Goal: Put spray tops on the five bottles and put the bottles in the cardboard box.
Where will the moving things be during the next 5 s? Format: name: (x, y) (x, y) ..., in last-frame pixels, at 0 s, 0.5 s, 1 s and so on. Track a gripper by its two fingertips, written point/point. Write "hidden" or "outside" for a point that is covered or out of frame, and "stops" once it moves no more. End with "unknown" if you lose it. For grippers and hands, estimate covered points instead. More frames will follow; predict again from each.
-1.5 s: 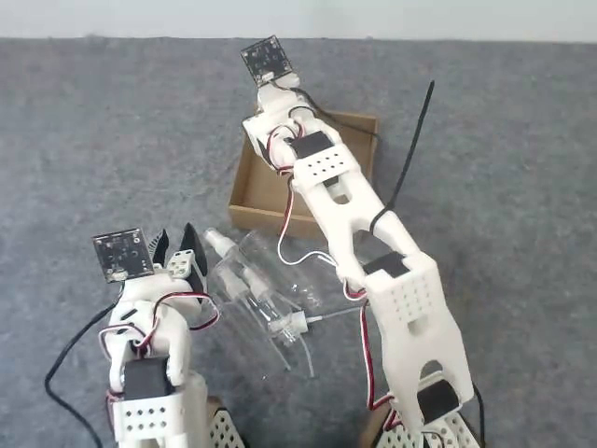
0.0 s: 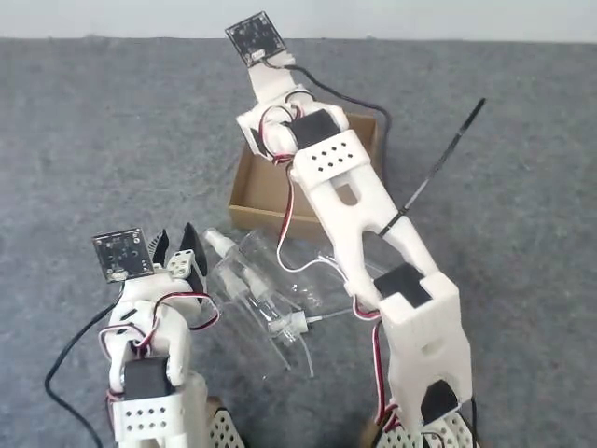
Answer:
right gripper: (259, 131)/(295, 116) (269, 153)/(304, 136) (279, 175)/(313, 156) (294, 203)/(327, 182) (317, 239)/(351, 216) (333, 265)/(366, 241) (336, 278)/(369, 253) (340, 290)/(371, 264) (341, 297)/(371, 271) (338, 296)/(367, 269) (336, 295)/(363, 268)

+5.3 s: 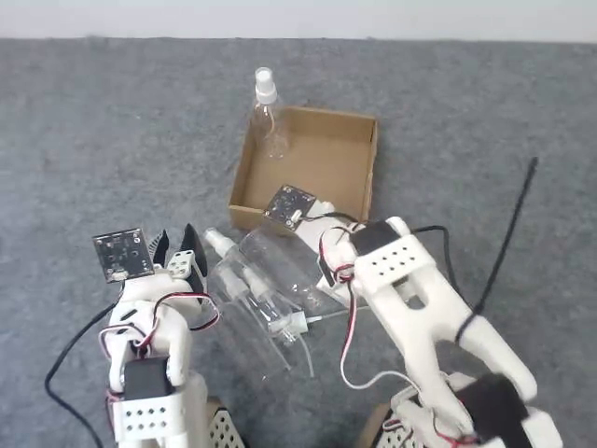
clear plastic bottle: (360, 278) hidden hidden (370, 285) (374, 284) (384, 282) (393, 279) (403, 277) (402, 274) (407, 273) (409, 273)
right gripper: (334, 295)/(360, 267) (329, 295)/(354, 267) (339, 289)/(366, 265) (354, 288)/(385, 272) (358, 288)/(392, 274) (370, 279)/(402, 278) (382, 270)/(412, 282) (395, 261)/(422, 287) (395, 260)/(422, 287) (401, 255)/(432, 283) (407, 266)/(446, 275)

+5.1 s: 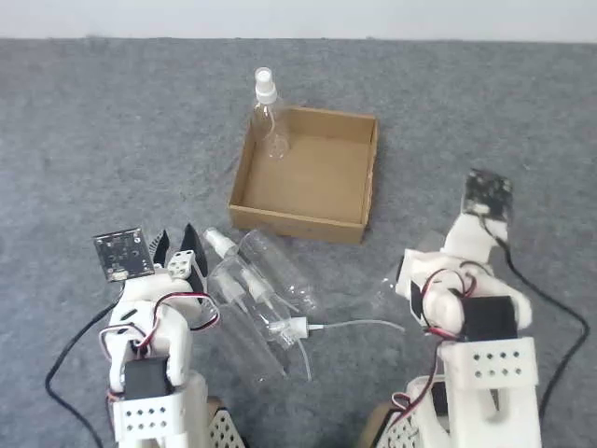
right gripper: (409, 269)/(449, 273) (407, 269)/(443, 258) (409, 275)/(436, 250) (414, 283)/(428, 246) (404, 299)/(400, 260) (402, 300)/(397, 262) (404, 301)/(411, 264) (400, 298)/(419, 268) (396, 294)/(425, 273) stops

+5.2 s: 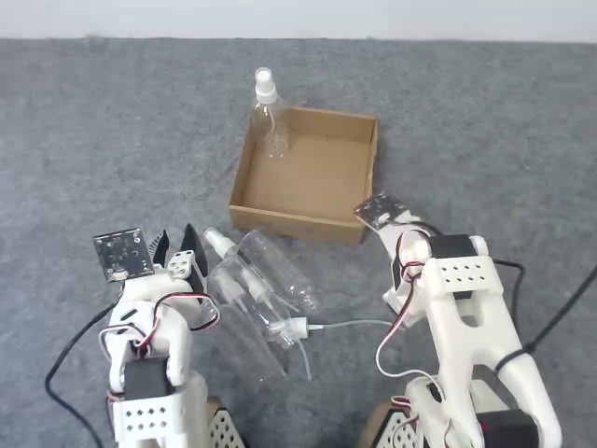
clear plastic bottle: hidden hidden hidden hidden hidden (426, 278) (420, 269) (412, 256) (404, 245) stops
right gripper: (396, 296)/(424, 271) (398, 298)/(423, 269) (396, 299)/(422, 272) (396, 299)/(421, 273) (394, 298)/(421, 274) (394, 288)/(428, 268) (389, 263)/(429, 251) (381, 238)/(424, 233) (376, 220)/(420, 217) (377, 218)/(419, 217) (375, 213)/(417, 211)

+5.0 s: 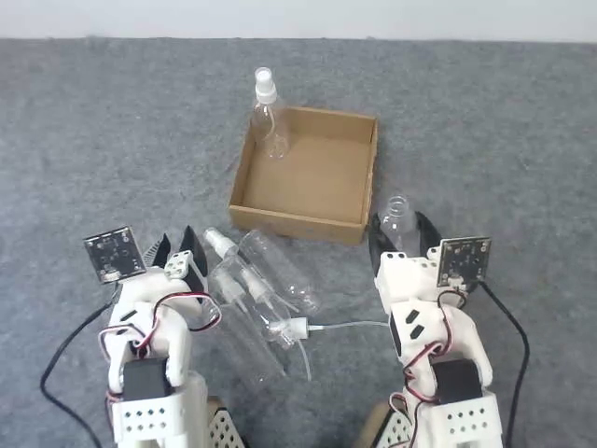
white spray top with tube: (237, 258) (237, 258) (237, 258) (237, 258) (237, 258) (237, 258) (235, 260) (231, 263) (222, 267) (210, 264) (199, 236)
clear plastic bottle: (250, 300) (250, 300) (250, 300) (250, 300) (250, 300) (250, 300) (250, 301) (250, 302) (246, 313) (242, 323) (242, 321)
clear plastic bottle: (242, 343) (242, 343) (242, 343) (242, 343) (242, 343) (242, 343) (242, 344) (242, 345) (230, 355) (219, 365) (219, 365)
white spray top with tube: (243, 304) (243, 304) (243, 304) (243, 304) (243, 304) (243, 304) (243, 305) (243, 306) (230, 313) (217, 319) (216, 320)
left gripper: (165, 233)/(188, 225) (149, 227)/(175, 218) (137, 220)/(165, 210) (141, 211)/(168, 200) (159, 235)/(181, 218) (173, 242)/(194, 225) (186, 249)/(206, 231) (199, 255)/(218, 238) (197, 255)/(212, 243) (191, 249)/(202, 241) (180, 222)/(191, 213)

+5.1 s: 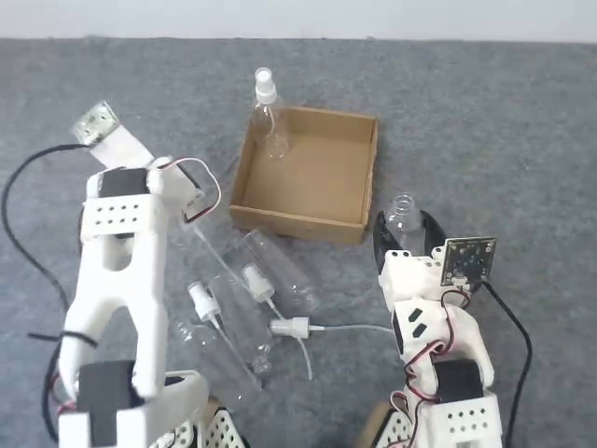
clear plastic bottle: (409, 241) (402, 243) (392, 248) (391, 248) (383, 251) (382, 252) (371, 256) stops
white spray top with tube: (197, 231) (190, 216) (185, 198) (185, 174) (214, 152) (246, 136) (263, 139) (277, 153) (281, 156) (279, 149) (280, 148)
left gripper: (178, 217)/(189, 207) (167, 197)/(179, 187) (156, 169)/(169, 158) (146, 128)/(160, 116) (182, 111)/(194, 99) (217, 90)/(230, 80) (238, 93)/(252, 84) (258, 110)/(272, 101) (265, 115)/(278, 106) (263, 110)/(276, 101) (262, 108)/(275, 99)
right gripper: (382, 210)/(422, 210) (374, 215)/(414, 213) (362, 223)/(402, 217) (361, 224)/(401, 217) (352, 228)/(392, 217) (350, 230)/(389, 218) (338, 237)/(377, 220) stops

